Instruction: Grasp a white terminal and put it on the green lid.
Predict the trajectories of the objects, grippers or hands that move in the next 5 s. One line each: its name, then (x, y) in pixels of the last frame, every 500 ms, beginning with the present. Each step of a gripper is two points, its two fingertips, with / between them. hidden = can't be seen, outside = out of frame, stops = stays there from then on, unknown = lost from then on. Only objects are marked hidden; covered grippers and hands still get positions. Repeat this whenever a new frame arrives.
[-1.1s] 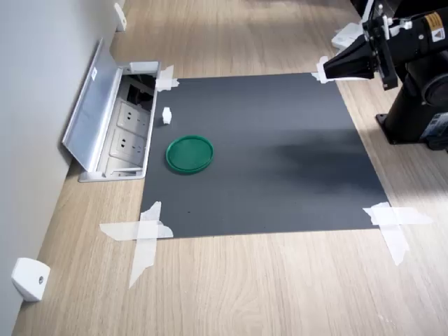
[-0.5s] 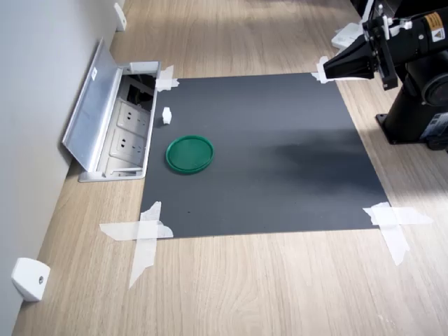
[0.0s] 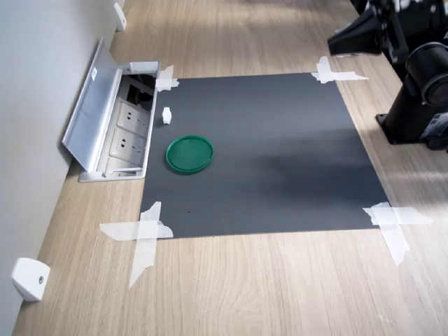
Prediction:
black robot gripper: (330, 51)/(328, 44) (299, 21)/(296, 12) (254, 30)/(249, 22) (213, 39)/(208, 26) (179, 49)/(175, 27) (149, 59)/(147, 35) (147, 83)/(142, 56) (158, 108)/(152, 82) (160, 122)/(154, 97) (161, 124)/(156, 103) (161, 118)/(157, 104)

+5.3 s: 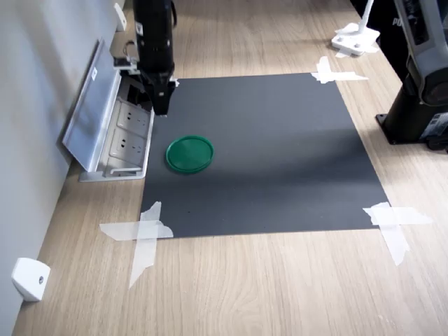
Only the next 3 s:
white terminal: (162, 108) hidden (188, 144) (189, 146) (190, 149) stops
black robot gripper: (161, 114)/(158, 105) (189, 148)/(178, 138) (191, 152)/(179, 141) (184, 134)/(171, 119) (178, 117)/(163, 96) outside (298, 45)/(295, 38)

